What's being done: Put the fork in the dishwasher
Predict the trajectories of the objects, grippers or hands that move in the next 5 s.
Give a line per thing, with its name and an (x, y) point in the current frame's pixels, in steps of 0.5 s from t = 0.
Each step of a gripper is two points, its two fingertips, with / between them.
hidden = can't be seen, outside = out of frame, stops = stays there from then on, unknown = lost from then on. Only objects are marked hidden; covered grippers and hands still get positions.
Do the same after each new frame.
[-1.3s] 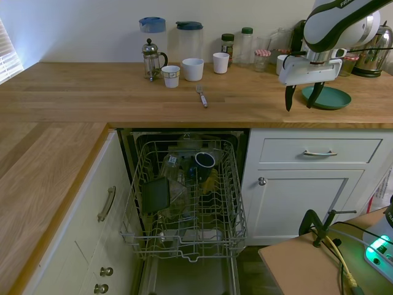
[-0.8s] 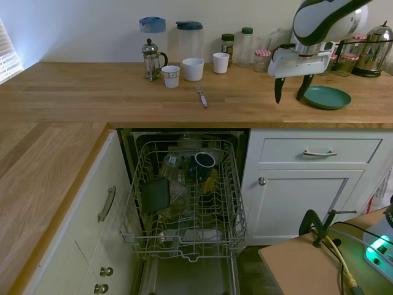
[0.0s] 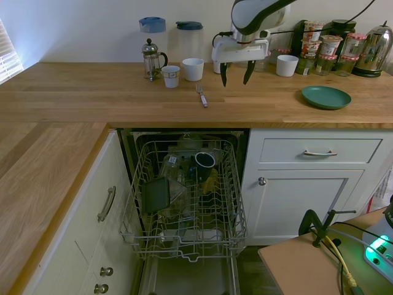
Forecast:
fork with white handle: (202, 96) (202, 96) (202, 96) (202, 96) (202, 96) (204, 96) (210, 91) (217, 86) (217, 105) (217, 124) (216, 146)
gripper: (242, 83)/(223, 85) (219, 86)/(200, 86) (215, 94)/(196, 95) (214, 96)/(195, 97) (212, 96)/(196, 97) (209, 96)/(201, 96) (208, 91)/(206, 91) (217, 81)/(216, 81) (223, 94)/(222, 94) (220, 107)/(219, 107) (211, 151)/(210, 150)

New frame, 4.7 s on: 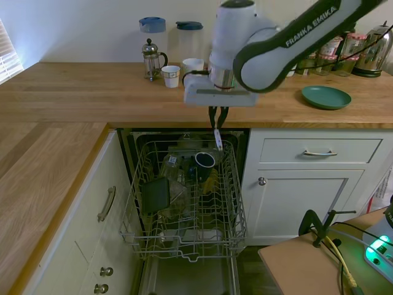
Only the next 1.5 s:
fork with white handle: (217, 133) (215, 157) (213, 182) (211, 202)
gripper: (215, 126)/(214, 126) (209, 172)/(208, 172) (208, 196)/(207, 196) (209, 199)/(208, 199)

